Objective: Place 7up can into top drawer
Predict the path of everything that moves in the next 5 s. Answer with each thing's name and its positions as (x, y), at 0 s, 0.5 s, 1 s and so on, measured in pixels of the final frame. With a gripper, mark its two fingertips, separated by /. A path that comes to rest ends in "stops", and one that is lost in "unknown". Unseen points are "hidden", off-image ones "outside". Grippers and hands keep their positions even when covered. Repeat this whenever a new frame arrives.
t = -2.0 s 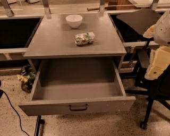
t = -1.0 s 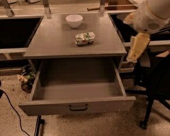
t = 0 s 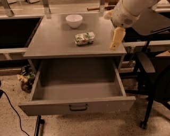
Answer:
robot gripper: (112, 49)/(105, 18) (106, 48)/(100, 17) (100, 47)/(95, 16) (93, 48)/(89, 19) (93, 48)/(89, 20) (91, 48)/(88, 23) (90, 49)/(87, 25) (88, 44)/(86, 31) (88, 43)/(86, 30) (89, 44)/(86, 31) (89, 47)/(87, 33)

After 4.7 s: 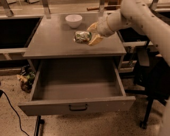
green and white 7up can: (85, 38) (85, 40) (86, 45) (86, 50) (87, 63) (88, 74) (89, 74) (91, 74) (94, 77) (95, 80) (93, 82)
robot gripper: (90, 45)/(87, 31) (89, 48)/(87, 33) (90, 53)/(88, 38) (90, 58)/(88, 44) (90, 71)/(89, 58) (91, 82)/(90, 69) (92, 81)/(92, 70) (93, 81)/(94, 71) (95, 83)/(97, 74) (95, 85)/(97, 77) (94, 87)/(96, 79)

